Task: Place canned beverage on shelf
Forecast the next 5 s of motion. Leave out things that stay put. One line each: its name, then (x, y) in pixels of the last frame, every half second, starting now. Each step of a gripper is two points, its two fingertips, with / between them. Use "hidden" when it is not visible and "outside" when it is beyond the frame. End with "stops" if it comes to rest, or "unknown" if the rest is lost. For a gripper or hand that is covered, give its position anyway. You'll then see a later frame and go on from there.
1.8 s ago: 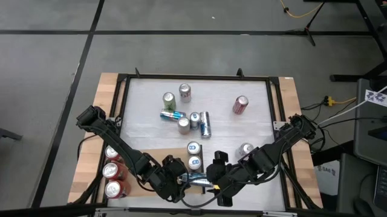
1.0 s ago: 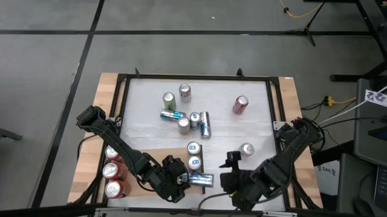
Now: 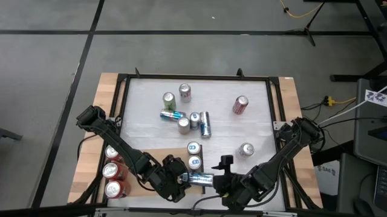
robot's left gripper: (187, 172)/(191, 185) (187, 172)/(191, 185) (187, 172)/(191, 185) (187, 172)/(191, 185) (187, 172)/(191, 184) (187, 172)/(191, 184) (187, 172)/(191, 184) (187, 172)/(191, 184) (186, 174)/(189, 187) (181, 175)/(184, 188) (179, 177)/(182, 190)
robot's right gripper: (212, 183)/(213, 168) (210, 186)/(210, 171) (211, 187)/(210, 171) (210, 185)/(209, 174) (209, 189)/(208, 172) (208, 186)/(207, 174) (208, 187)/(207, 175) stops

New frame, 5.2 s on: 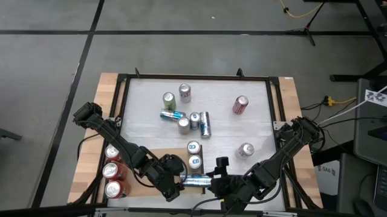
robot's right gripper: (209, 188)/(208, 177) (208, 187)/(207, 176) (209, 190)/(207, 173) (208, 190)/(207, 173) (208, 191)/(208, 173) (212, 190)/(213, 173) (212, 192)/(212, 175) (215, 198)/(217, 180) (210, 207)/(213, 188) (205, 203)/(209, 185) (201, 199)/(205, 182)

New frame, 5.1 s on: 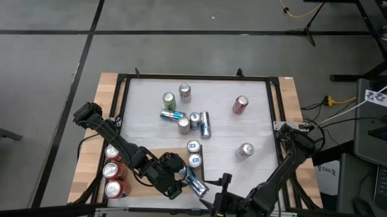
robot's right gripper: (200, 198)/(205, 181) (197, 198)/(201, 181) (197, 195)/(200, 180) (196, 196)/(200, 182) (195, 197)/(198, 182) (192, 194)/(195, 180) stops

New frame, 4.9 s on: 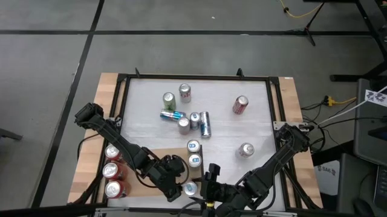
robot's left gripper: (181, 176)/(185, 188) (180, 176)/(184, 189) (179, 179)/(182, 193) (178, 179)/(181, 194) (180, 178)/(183, 192) (182, 175)/(185, 189) (184, 171)/(187, 185) (183, 168)/(187, 182) (179, 176)/(182, 190) (185, 182)/(188, 197) (189, 176)/(192, 190)
robot's right gripper: (190, 194)/(193, 180) (191, 192)/(195, 178) (192, 193)/(195, 179) (191, 193)/(194, 179) (190, 193)/(193, 179) (190, 196)/(194, 177) (191, 198)/(195, 178) (194, 199)/(197, 180) (199, 195)/(202, 176) (199, 196)/(202, 176) (199, 201)/(202, 181)

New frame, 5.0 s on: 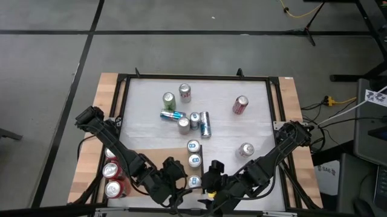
robot's left gripper: (188, 176)/(192, 190) (183, 174)/(186, 188) (184, 180)/(187, 195) (185, 175)/(188, 189) (182, 170)/(186, 184) (180, 174)/(183, 188) (184, 171)/(187, 184) (184, 167)/(188, 181) (184, 168)/(187, 181) (178, 169)/(182, 182) (166, 152)/(169, 165)
robot's right gripper: (199, 201)/(202, 181) (202, 206)/(203, 186) (200, 197)/(202, 177) (200, 203)/(201, 182) (202, 207)/(202, 186) (204, 200)/(204, 180) (201, 201)/(201, 181) (201, 202)/(202, 181) (202, 201)/(202, 180) (204, 200)/(204, 179) (210, 196)/(210, 175)

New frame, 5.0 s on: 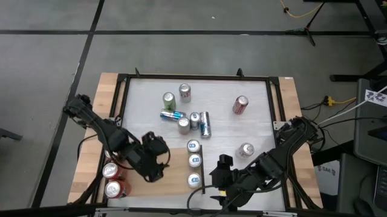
robot's left gripper: (166, 152)/(169, 165) (172, 120)/(175, 134) (175, 104)/(178, 116) (174, 86)/(181, 99) (170, 82)/(179, 92) (166, 88)/(175, 98) (164, 91)/(174, 101) (165, 95)/(176, 103) (166, 94)/(176, 102) (167, 95)/(174, 101) (166, 88)/(172, 96)
robot's right gripper: (210, 196)/(210, 175) (218, 180)/(219, 159) (228, 142)/(230, 124) (242, 125)/(245, 108) (237, 132)/(239, 117) (235, 132)/(238, 117) (234, 128)/(238, 113) stops

